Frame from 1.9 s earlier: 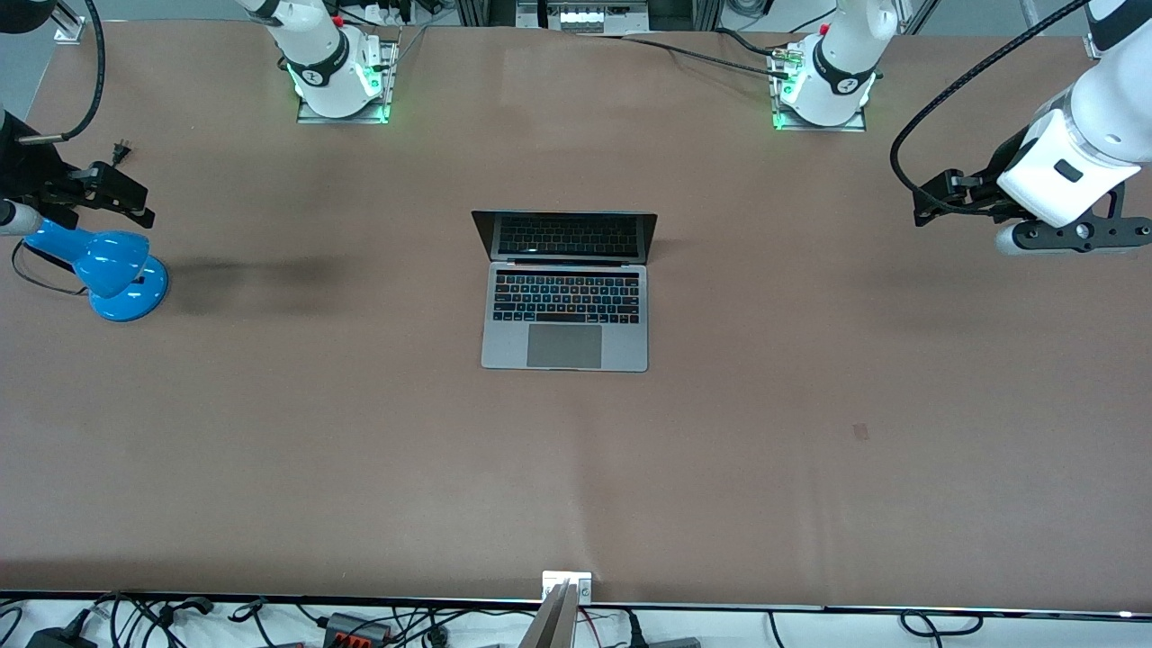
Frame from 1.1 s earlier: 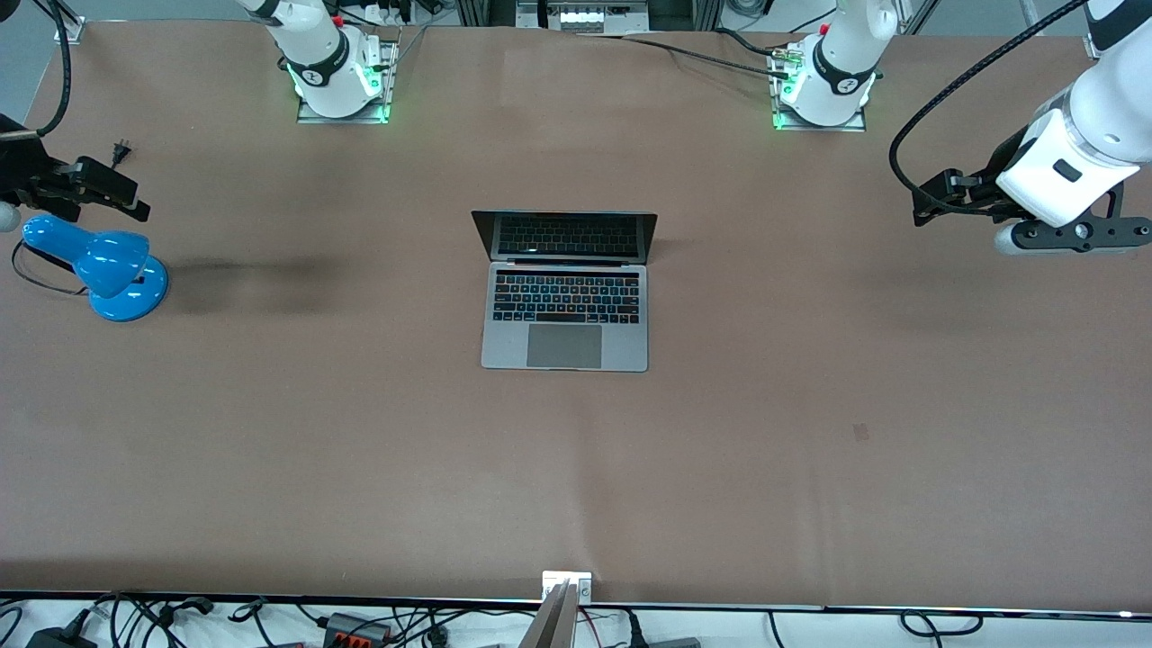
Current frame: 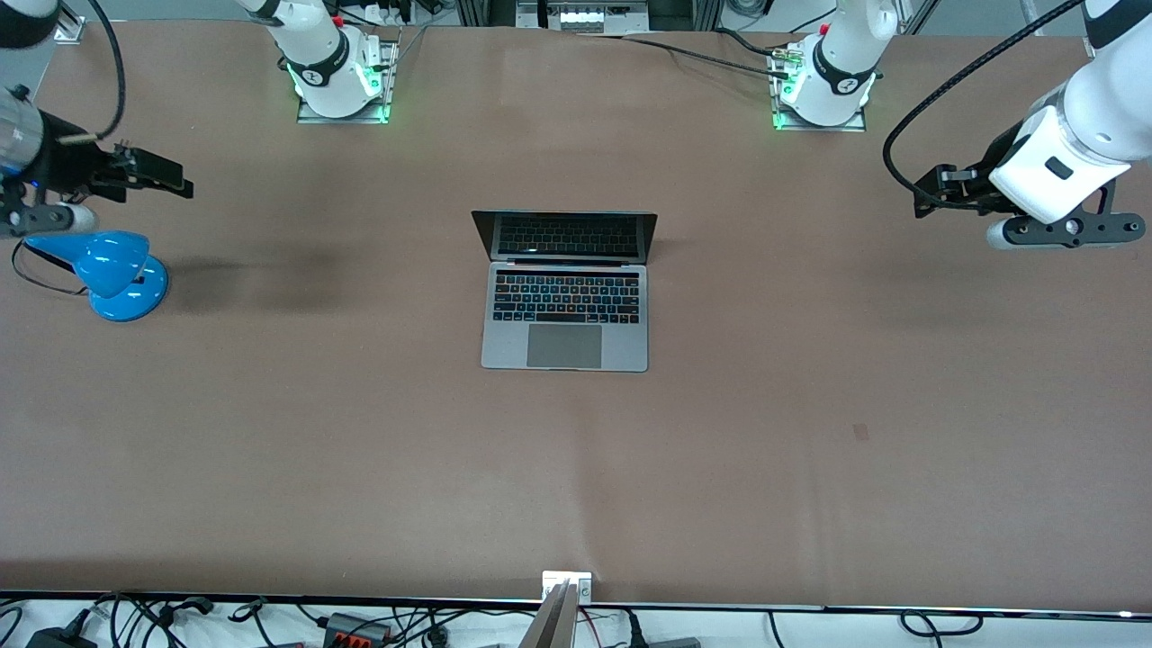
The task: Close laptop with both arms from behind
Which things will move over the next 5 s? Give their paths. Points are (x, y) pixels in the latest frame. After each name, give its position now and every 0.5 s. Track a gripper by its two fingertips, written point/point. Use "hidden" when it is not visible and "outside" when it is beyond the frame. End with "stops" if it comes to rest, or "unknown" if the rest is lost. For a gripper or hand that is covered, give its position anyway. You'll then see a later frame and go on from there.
robot's left gripper: (916, 211)/(978, 209) (912, 197)/(918, 197) (849, 183)/(850, 183) (741, 206)/(742, 206) (689, 196)/(689, 196) (663, 192)/(663, 192) (647, 196)/(647, 196) (638, 214)/(639, 214) (635, 221)/(636, 221) (633, 228)/(633, 228) (631, 246)/(631, 246)
robot's right gripper: (128, 196)/(189, 192) (190, 162)/(237, 154) (284, 125)/(286, 124) (421, 125)/(421, 125) (482, 149)/(483, 149) (498, 164)/(499, 164) (508, 181)/(509, 181) (515, 198)/(515, 198) (513, 213)/(514, 213) (517, 236)/(517, 236) (516, 245)/(517, 244)

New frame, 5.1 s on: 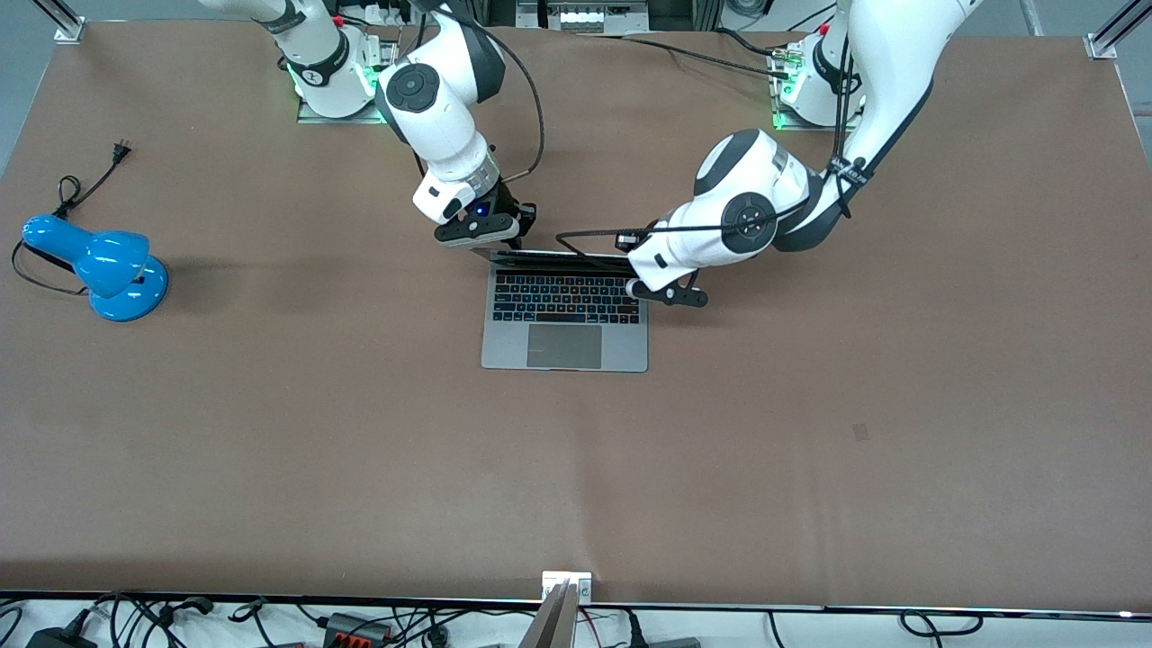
robot's left gripper: (630, 250)/(631, 250) (628, 264)/(628, 264) (631, 281)/(631, 281) (629, 291)/(630, 291) (632, 305)/(632, 305) (628, 309)/(628, 309) (628, 310)/(628, 310) (637, 313)/(638, 313) (679, 309)/(680, 309) (749, 287)/(750, 287) (859, 224)/(860, 224)
robot's right gripper: (517, 248)/(517, 248) (520, 262)/(520, 262) (517, 280)/(518, 280) (514, 305)/(515, 305) (517, 313)/(517, 313) (518, 314)/(518, 314) (518, 314)/(518, 314) (527, 310)/(527, 310) (501, 283)/(502, 283) (426, 243)/(427, 243) (268, 224)/(307, 220)

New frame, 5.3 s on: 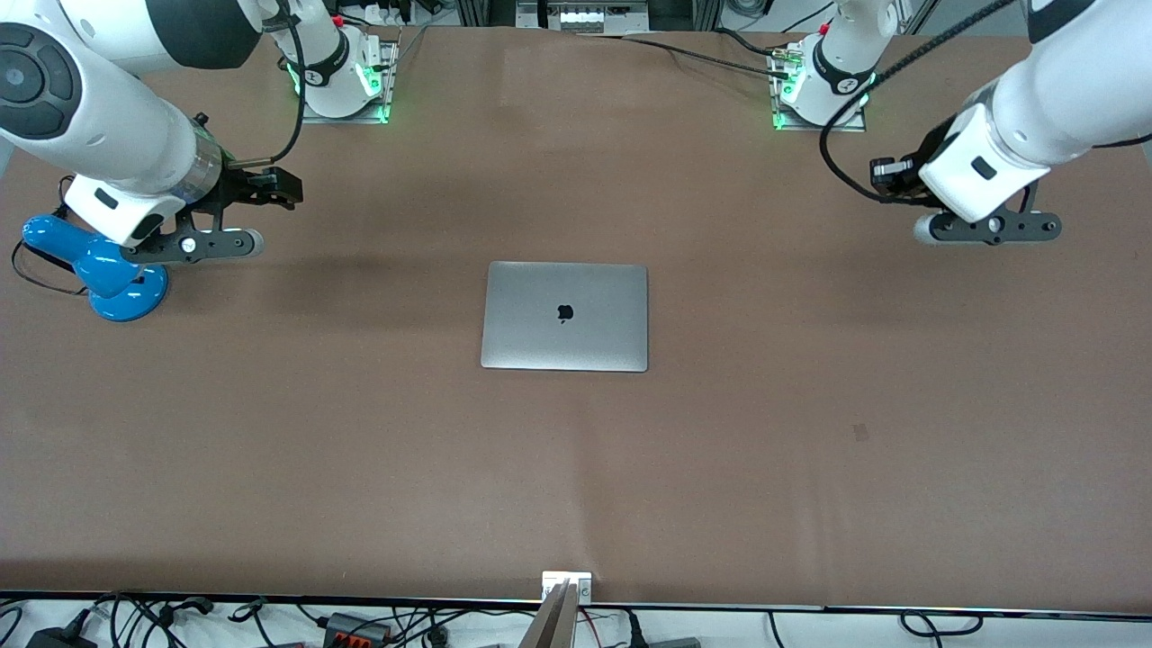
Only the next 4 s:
robot's left gripper: (882, 196)/(883, 196) (870, 180)/(871, 180) (890, 200)/(896, 200) (869, 201)/(919, 198) (854, 214)/(922, 216) (923, 231)/(988, 231) (944, 215)/(1009, 214) (922, 208)/(988, 210) (922, 202)/(990, 205)
robot's right gripper: (218, 207)/(287, 203) (176, 221)/(244, 216) (124, 218)/(198, 212) (91, 230)/(161, 230) (88, 204)/(158, 208) stops

